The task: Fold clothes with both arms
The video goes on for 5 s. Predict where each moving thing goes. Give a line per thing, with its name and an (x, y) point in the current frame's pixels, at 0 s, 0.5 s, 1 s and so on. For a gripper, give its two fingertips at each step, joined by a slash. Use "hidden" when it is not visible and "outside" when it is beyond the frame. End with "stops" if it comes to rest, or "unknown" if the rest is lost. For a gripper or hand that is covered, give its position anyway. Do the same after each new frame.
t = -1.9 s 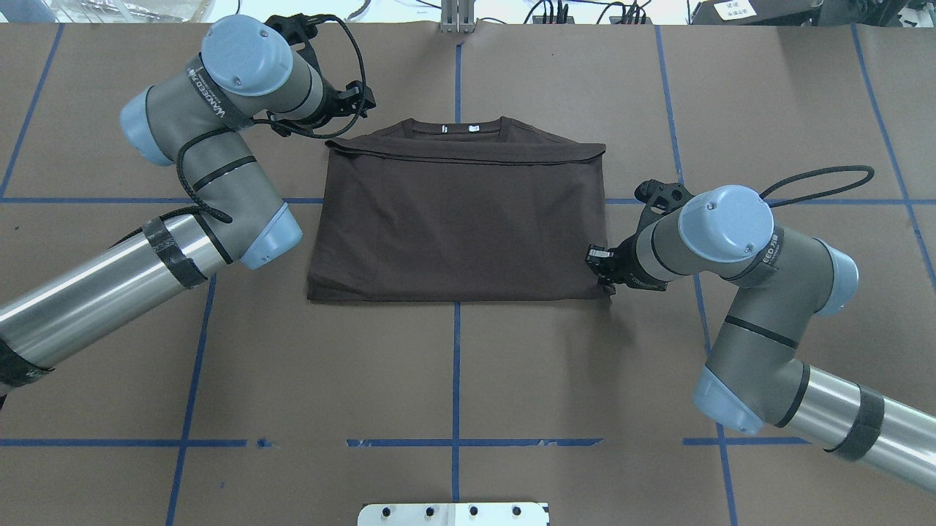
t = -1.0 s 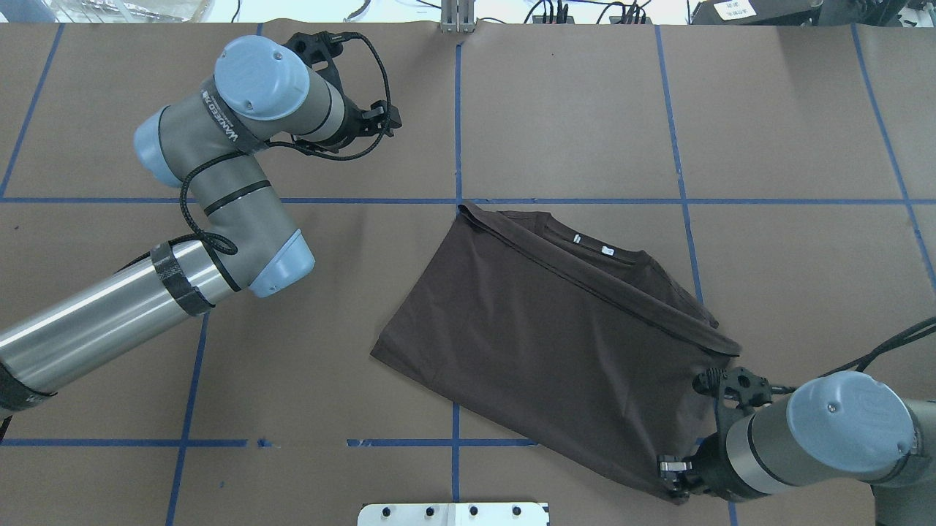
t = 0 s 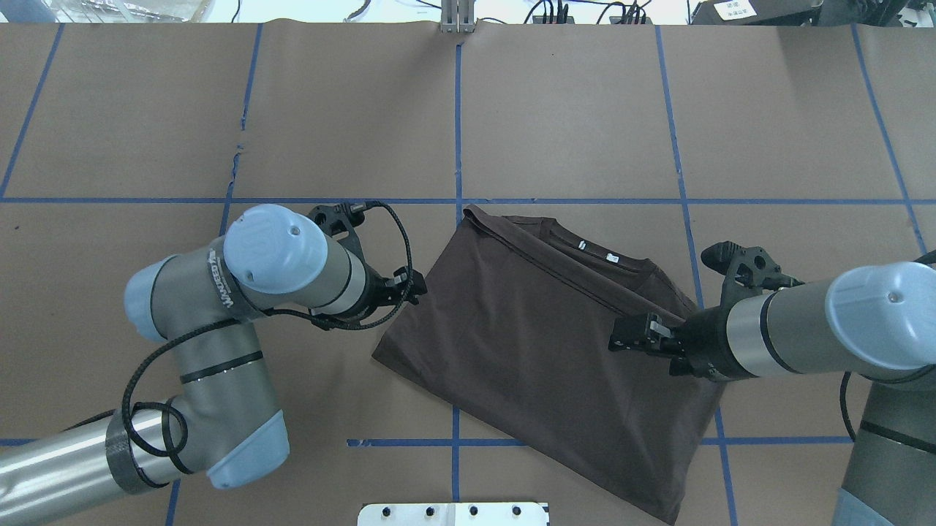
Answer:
dark brown t-shirt: (566, 354) (566, 354) (566, 354) (562, 355) (536, 326) (502, 283) (476, 249) stops
robot's left gripper: (359, 316)/(413, 297) (372, 340)/(423, 318) (383, 334)/(408, 323) (386, 331)/(387, 331) (371, 268)/(372, 268) (376, 165)/(377, 165) (403, 106)/(403, 106) (409, 98)/(416, 97) (366, 106)/(412, 103) (323, 137)/(377, 134) (313, 150)/(371, 147)
robot's right gripper: (613, 346)/(668, 369) (607, 310)/(661, 335) (607, 305)/(661, 330) (608, 305)/(661, 330) (609, 305)/(662, 330) (609, 304)/(662, 330) (608, 305)/(662, 330) (610, 305)/(663, 330) (604, 300)/(658, 318) (546, 294)/(603, 305) (529, 340)/(586, 347)

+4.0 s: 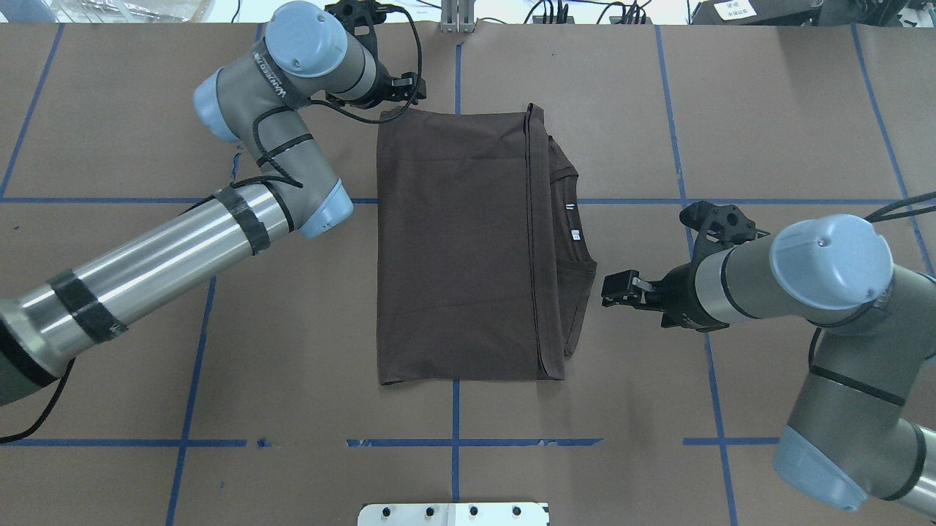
robot's left gripper: (367, 106)/(412, 102) (323, 137)/(377, 134) (313, 150)/(371, 147) (316, 158)/(374, 154) (319, 163)/(376, 160) (321, 165)/(378, 162) (323, 166)/(380, 163) (327, 169)/(384, 167) (329, 170)/(386, 168) (348, 246)/(404, 232) (371, 349)/(421, 317)
robot's right gripper: (604, 300)/(659, 319) (547, 293)/(604, 304) (529, 339)/(586, 346) (534, 362)/(590, 367) (539, 366)/(596, 372) (549, 368)/(606, 374) (563, 355)/(620, 362) (585, 338)/(642, 346) (591, 309)/(651, 317) (557, 284)/(618, 290) (546, 280)/(608, 289)

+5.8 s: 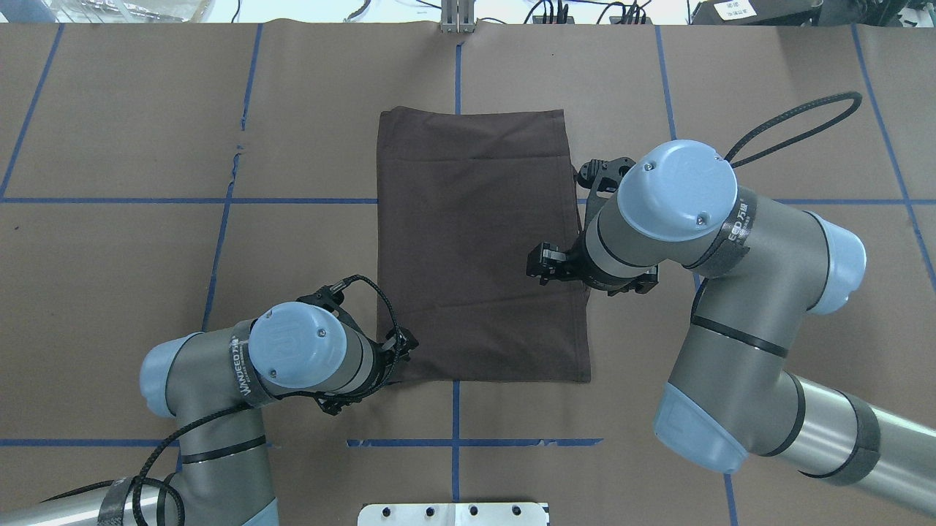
robot's left gripper: (360, 394)/(405, 357) (363, 395)/(407, 358) (369, 389)/(411, 355) (380, 382)/(407, 359) (396, 371)/(398, 369) stops
robot's right gripper: (545, 279)/(607, 289) (546, 279)/(608, 288) (548, 278)/(609, 288) (549, 278)/(610, 288) (554, 280)/(615, 290) (557, 287)/(619, 299) (533, 331)/(589, 359) (535, 333)/(585, 364) (535, 326)/(582, 356) (539, 333)/(587, 362) (544, 336)/(592, 366)

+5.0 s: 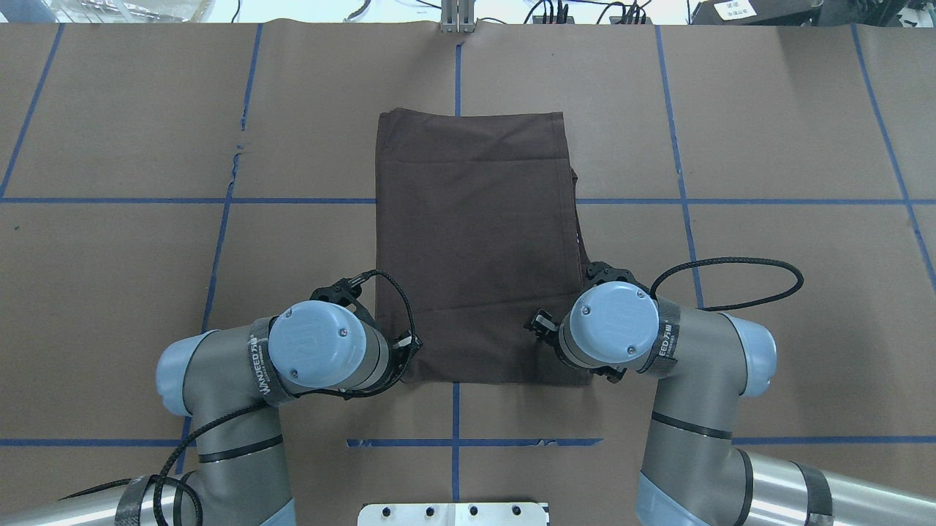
dark brown t-shirt: (478, 250) (478, 250) (480, 251) (478, 255) (476, 259) (473, 264) (463, 277) (454, 286) (458, 260) (461, 236) (463, 227)
robot's left gripper: (395, 370)/(396, 369) (395, 370)/(396, 369) (395, 369)/(396, 368) (394, 368)/(395, 368) (395, 368)/(396, 367) (391, 381)/(392, 380) (370, 428)/(372, 427) (369, 368)/(370, 367) (375, 267)/(377, 267) (381, 197)/(382, 197) (332, 133)/(359, 120)
robot's right gripper: (544, 336)/(592, 366) (546, 340)/(590, 367) (553, 350)/(577, 365) (552, 353)/(568, 363) (555, 351)/(557, 352) (549, 356)/(551, 358) (552, 391)/(554, 392) (536, 336)/(538, 337) (522, 250)/(524, 251) (511, 187)/(512, 189) (527, 144)/(546, 159)

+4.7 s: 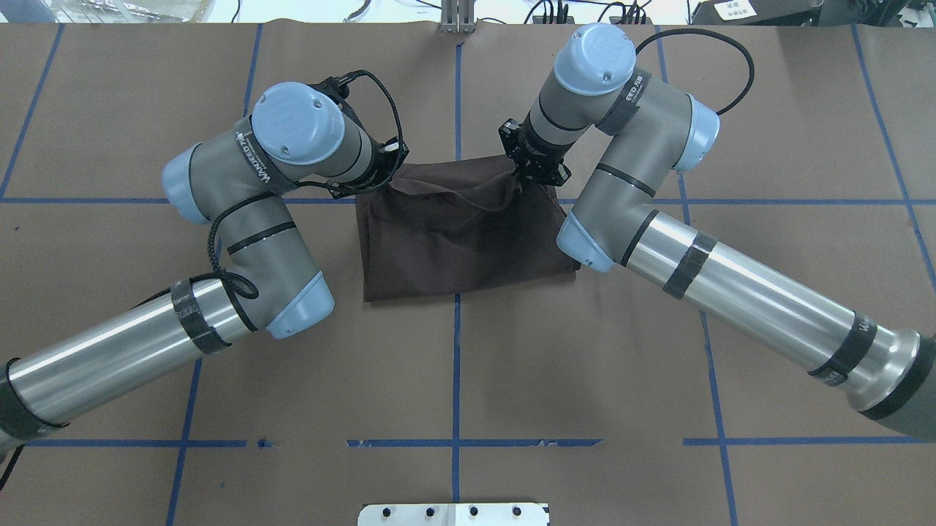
robot's left gripper: (379, 177)/(384, 174) (313, 125)/(356, 108) (281, 118)/(330, 103) (174, 61)/(231, 54) (141, 41)/(200, 36) (136, 43)/(195, 38) (133, 41)/(193, 36) (129, 37)/(189, 32) (164, 55)/(221, 47) (277, 132)/(327, 120) (343, 164)/(385, 154)
robot's right gripper: (519, 174)/(521, 176) (531, 128)/(559, 151) (525, 113)/(570, 142) (467, 172)/(520, 187) (427, 213)/(479, 222) (424, 201)/(473, 208) (427, 170)/(475, 173) (411, 120)/(461, 124) (423, 96)/(474, 100) (489, 57)/(545, 59) (576, 50)/(633, 52)

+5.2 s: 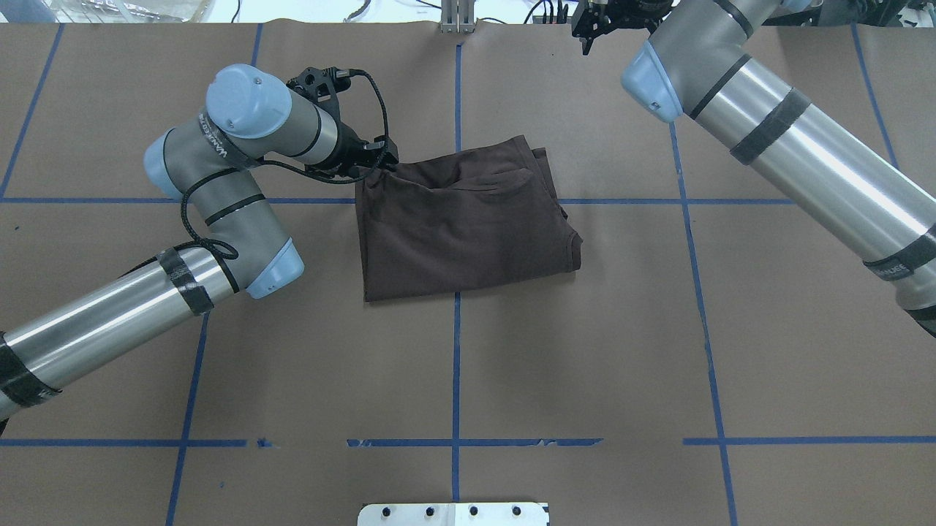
dark brown t-shirt: (465, 222) (465, 222) (465, 222) (465, 222) (462, 220) (444, 204) (436, 199) stops
robot's left gripper: (358, 174)/(394, 166) (366, 174)/(395, 168) (364, 173)/(393, 167) (365, 172)/(386, 168) (374, 169)/(375, 169) (353, 140)/(355, 140) (337, 131)/(347, 129) (257, 99)/(304, 95) (69, 63)/(128, 77) outside outside
robot's right gripper: (586, 52)/(643, 53) (590, 54)/(647, 55) (591, 54)/(648, 56) (594, 57)/(650, 58) (597, 61)/(654, 62) (600, 63)/(657, 64) (601, 64)/(658, 65) (664, 77)/(722, 80) (832, 123)/(893, 118) outside outside

